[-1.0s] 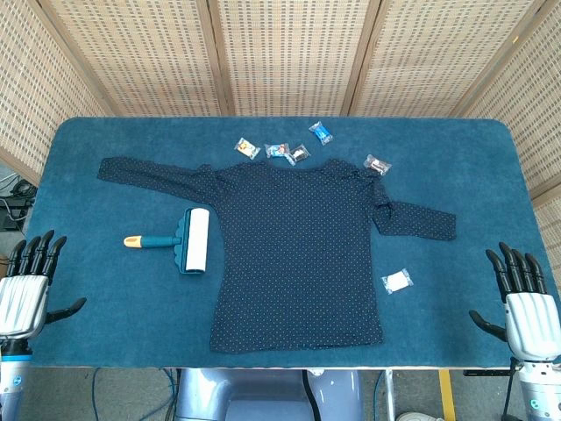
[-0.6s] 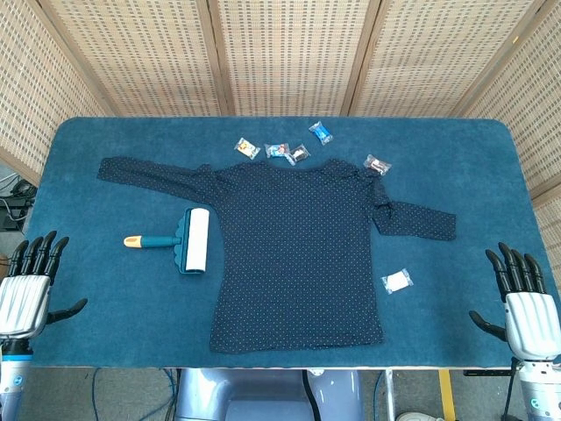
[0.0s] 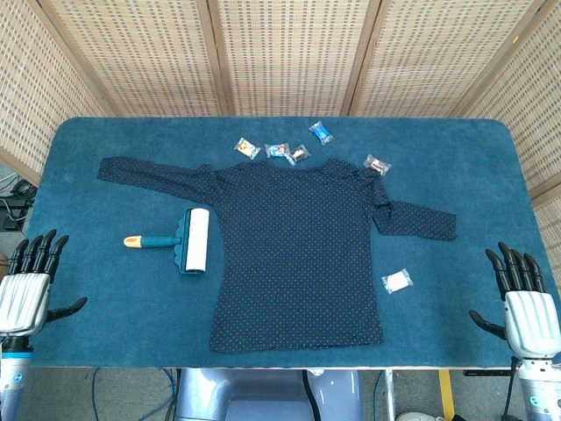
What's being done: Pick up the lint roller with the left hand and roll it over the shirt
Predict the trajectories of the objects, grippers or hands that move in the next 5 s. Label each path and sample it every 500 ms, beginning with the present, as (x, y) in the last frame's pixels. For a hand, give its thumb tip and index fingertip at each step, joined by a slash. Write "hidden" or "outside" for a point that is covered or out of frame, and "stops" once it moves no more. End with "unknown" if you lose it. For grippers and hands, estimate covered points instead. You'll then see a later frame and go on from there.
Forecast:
teal lint roller with white roll: (181, 241) (181, 241) (181, 241) (181, 241) (181, 241) (181, 241) (181, 241) (181, 241) (186, 239) (194, 232) (205, 232)
left robot hand: (87, 298)/(68, 236) (98, 289)/(85, 226) (120, 264)/(110, 253) (128, 251)/(124, 232) (140, 248)/(138, 227) (149, 250)/(150, 229) (161, 249)/(161, 231) (166, 251)/(166, 235) (170, 248)/(170, 235) (175, 240)/(178, 229) (180, 231)/(188, 223)
right robot hand: (470, 311)/(486, 250) (472, 310)/(490, 249) (475, 308)/(495, 246) (476, 305)/(498, 245) (478, 304)/(501, 243) (481, 303)/(506, 243) (483, 302)/(509, 242) (485, 301)/(511, 241) (487, 300)/(514, 241) (492, 299)/(522, 240) (495, 298)/(528, 239)

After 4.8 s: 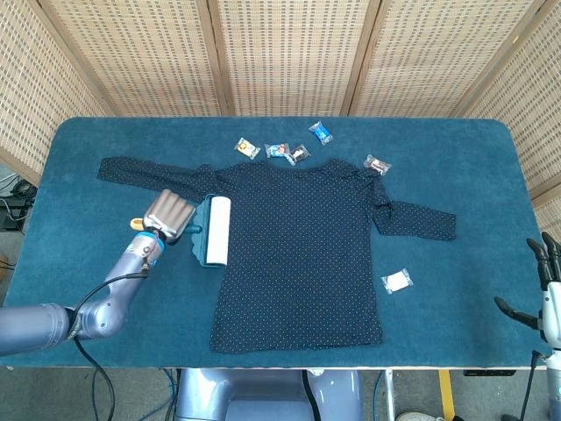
teal lint roller with white roll: (200, 230) (213, 234) (228, 241) (252, 246) (267, 250) (260, 251) (220, 245) (240, 249) (266, 247) (243, 237) (200, 233)
left robot hand: (180, 238)/(185, 228) (181, 220)/(192, 214) (193, 218)/(207, 213) (219, 226)/(233, 218) (234, 231)/(247, 221) (226, 233)/(239, 221) (186, 230)/(197, 216) (206, 232)/(218, 221) (230, 228)/(242, 221) (201, 224)/(209, 216) (178, 246)/(182, 233)
right robot hand: (494, 298)/(528, 239) (495, 297)/(528, 238) (497, 296)/(530, 237) (499, 295)/(533, 236) (499, 295)/(534, 236) (496, 297)/(530, 237) (491, 298)/(523, 238) (492, 297)/(525, 238) (494, 296)/(527, 238) (492, 298)/(522, 239) (479, 302)/(503, 243)

